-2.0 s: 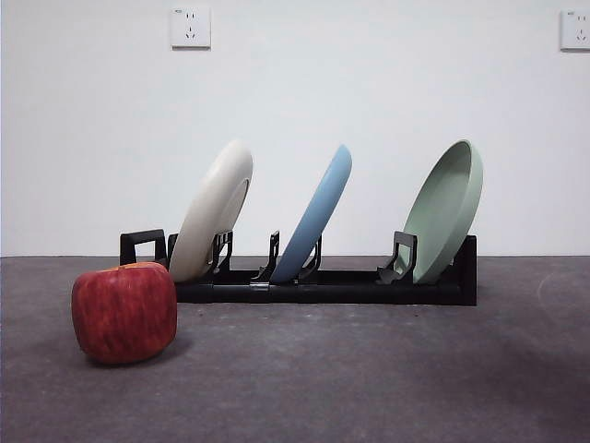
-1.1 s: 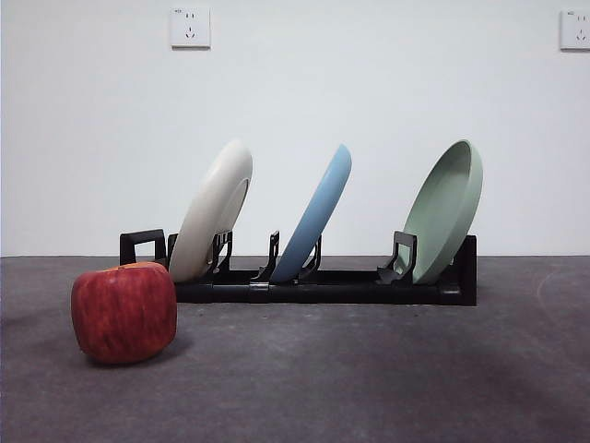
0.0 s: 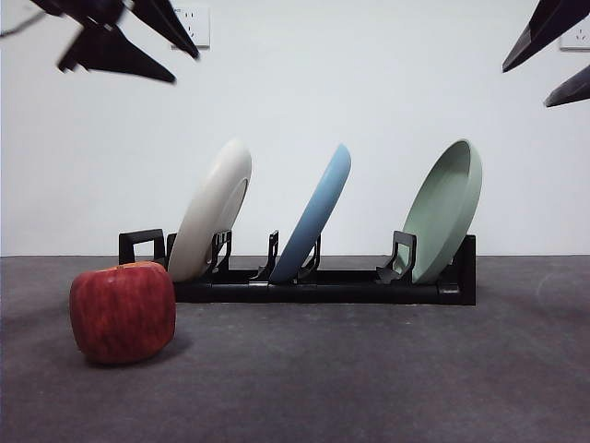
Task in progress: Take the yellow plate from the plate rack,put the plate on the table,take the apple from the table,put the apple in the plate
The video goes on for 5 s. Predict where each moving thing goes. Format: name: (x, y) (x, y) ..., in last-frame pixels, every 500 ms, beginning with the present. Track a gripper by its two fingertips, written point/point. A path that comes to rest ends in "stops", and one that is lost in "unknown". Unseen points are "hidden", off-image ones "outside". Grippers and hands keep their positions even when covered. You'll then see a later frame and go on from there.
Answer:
cream plate: (211, 211) (211, 211) (211, 211) (205, 177) (218, 91) (285, 114) (368, 280) (390, 342) (391, 348) stops
left gripper: (176, 80)/(199, 57) (221, 151)/(248, 138) (222, 159)/(242, 158) (230, 119)/(244, 122) (227, 64)/(241, 67) outside (460, 312)/(475, 330) (454, 349)/(486, 376) (401, 138)/(484, 143) outside outside
right gripper: (503, 71)/(545, 104) (503, 71)/(545, 104) (503, 71)/(545, 104) (503, 71)/(545, 104) (501, 41)/(543, 70) (498, 0)/(539, 22) outside outside outside outside outside

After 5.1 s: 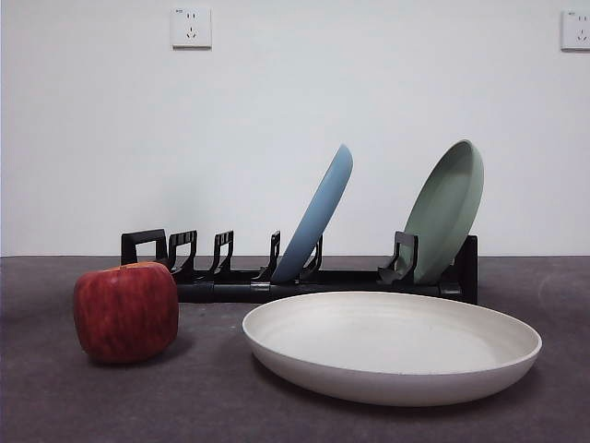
red apple: (124, 313) (124, 313) (124, 313) (135, 269) (360, 11) (397, 211) (389, 311) stops
right gripper: outside (51, 141)/(144, 157) (67, 340)/(169, 310) (80, 298)/(180, 271) (315, 15)/(396, 24) (351, 236)/(439, 222) (339, 338)/(432, 319) (335, 332)/(433, 315) (324, 265)/(423, 261) (363, 107)/(434, 124) (521, 50)/(581, 49)

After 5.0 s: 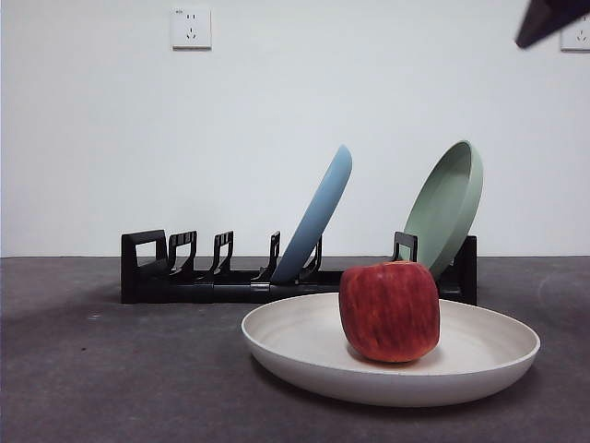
left gripper: outside (16, 86)/(22, 75) (13, 111)/(18, 101) outside outside outside outside outside outside outside outside
right gripper: (519, 45)/(581, 44) (567, 162)/(588, 171) (567, 162)/(588, 171) (567, 162)/(588, 171) (567, 162)/(588, 171) (567, 162)/(588, 171) outside outside outside outside outside

